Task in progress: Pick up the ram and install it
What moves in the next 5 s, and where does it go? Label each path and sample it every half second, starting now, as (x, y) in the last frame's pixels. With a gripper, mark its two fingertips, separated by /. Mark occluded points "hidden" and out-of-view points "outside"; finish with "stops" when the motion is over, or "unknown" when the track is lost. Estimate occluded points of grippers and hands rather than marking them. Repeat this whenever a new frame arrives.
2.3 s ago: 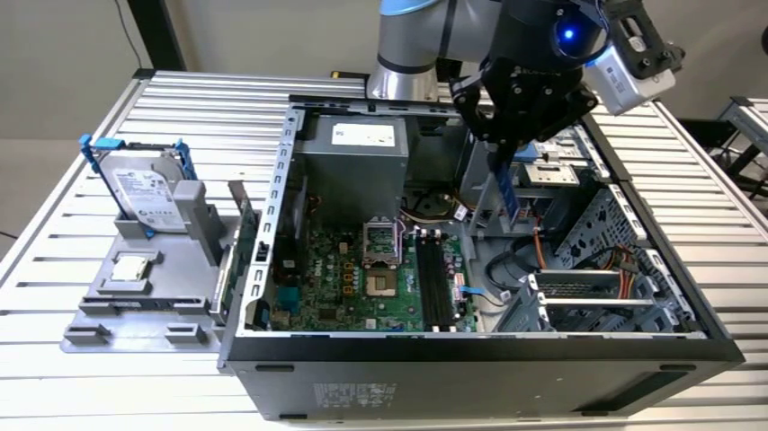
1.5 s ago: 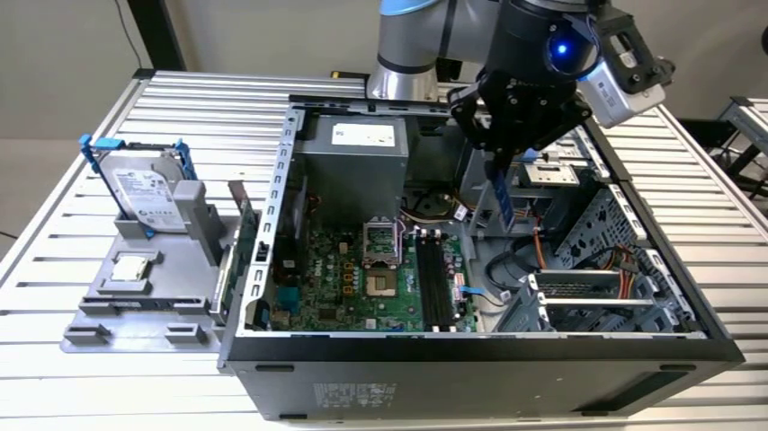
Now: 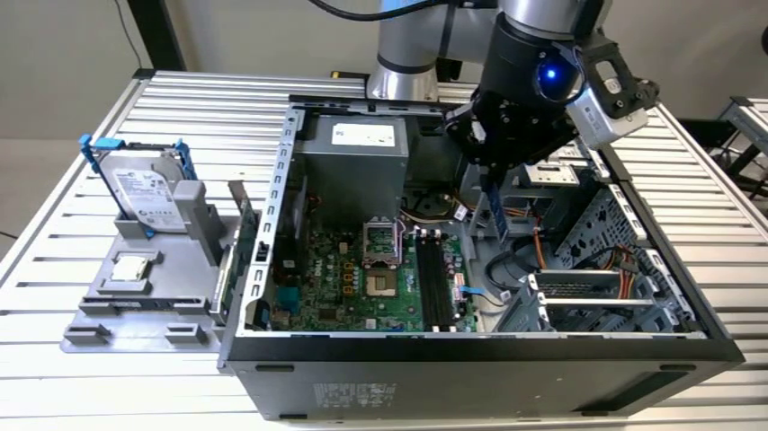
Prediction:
blue RAM stick: (496, 208) (491, 213) (488, 218) (486, 221) (485, 225) (483, 228) (481, 230) (480, 232) (478, 236) (477, 239) (474, 242)
gripper: (490, 187)/(490, 187) (486, 191)/(486, 191) (483, 194)/(483, 194) (481, 198)/(481, 198) (479, 201)/(479, 201) (478, 204)/(478, 204) (477, 207)/(477, 207) (476, 209)/(476, 209) (474, 213)/(474, 213) (473, 216)/(473, 216) (472, 220)/(472, 220)

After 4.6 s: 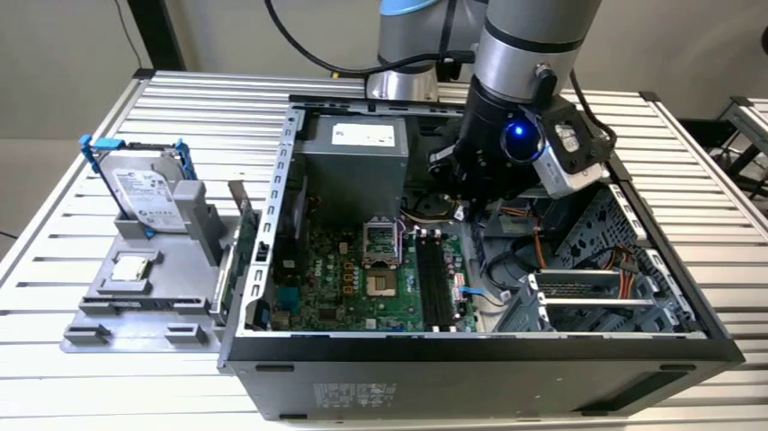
blue RAM stick: (476, 239) (473, 243) (470, 248) (468, 251) (463, 256) (458, 261) (455, 265) (454, 267) (453, 270) stops
gripper: (473, 217)/(473, 217) (471, 222)/(471, 222) (469, 226)/(469, 226) (467, 231)/(467, 231) (460, 236)/(460, 236) (454, 240)/(454, 240) (453, 244)/(453, 244) (452, 245)/(452, 245) (452, 254)/(452, 254) (451, 258)/(451, 258) (451, 260)/(451, 260)

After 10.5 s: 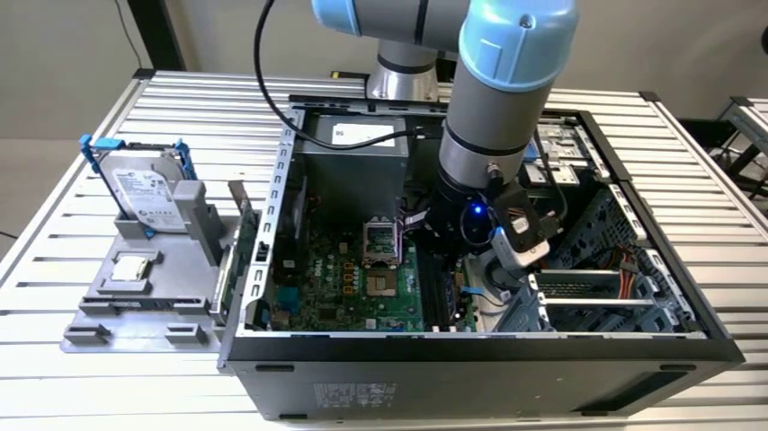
gripper: (448, 266)/(448, 266) (448, 266)/(448, 266) (447, 268)/(447, 268) (447, 269)/(447, 269) (462, 266)/(434, 267) (480, 263)/(416, 264) (484, 256)/(418, 257) (488, 246)/(420, 247) (489, 243)/(421, 245) (453, 250)/(453, 250) (453, 250)/(453, 250)

